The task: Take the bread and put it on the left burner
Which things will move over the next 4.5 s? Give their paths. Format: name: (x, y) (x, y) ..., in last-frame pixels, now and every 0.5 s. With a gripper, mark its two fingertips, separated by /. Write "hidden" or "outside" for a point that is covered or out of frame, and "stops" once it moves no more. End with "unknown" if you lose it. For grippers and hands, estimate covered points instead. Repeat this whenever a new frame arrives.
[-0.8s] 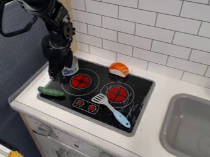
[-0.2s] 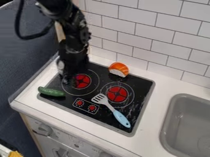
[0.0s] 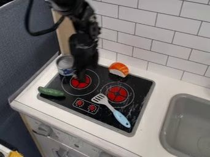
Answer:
orange and white toy sushi: (119, 69) (119, 69) (119, 69) (118, 70) (119, 69) (121, 67) (113, 74) (94, 73) (89, 78) (87, 82)
black robot gripper: (81, 82)/(94, 68) (101, 79)/(115, 66) (115, 78)/(130, 65) (115, 80)/(128, 69) (117, 80)/(126, 70) (120, 76)/(126, 67) (111, 82)/(117, 74) (93, 82)/(99, 73) (88, 86)/(94, 77) (87, 91)/(93, 81)

